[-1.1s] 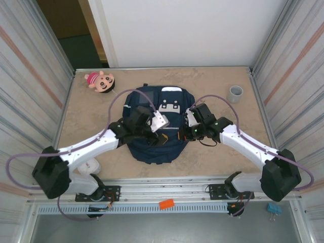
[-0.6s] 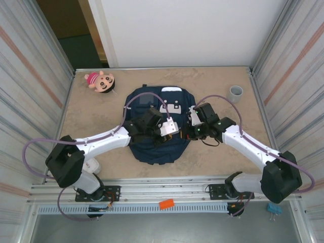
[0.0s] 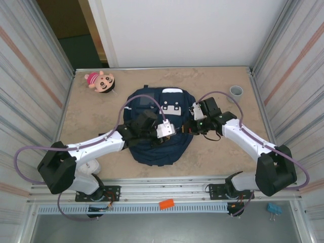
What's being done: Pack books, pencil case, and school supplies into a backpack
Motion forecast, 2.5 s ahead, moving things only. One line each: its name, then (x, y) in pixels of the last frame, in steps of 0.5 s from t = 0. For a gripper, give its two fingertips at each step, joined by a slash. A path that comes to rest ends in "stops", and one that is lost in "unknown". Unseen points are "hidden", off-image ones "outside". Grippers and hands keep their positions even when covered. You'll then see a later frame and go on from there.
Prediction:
robot's left gripper: (169, 133)/(169, 134) (160, 120)/(169, 131) (138, 134)/(150, 136) (124, 117)/(141, 118) (88, 121)/(107, 119) (96, 112)/(113, 112)
robot's right gripper: (184, 129)/(184, 129) (188, 119)/(197, 121) (177, 133)/(185, 136) (197, 112)/(213, 115) (216, 122)/(232, 124) (214, 114)/(230, 114)

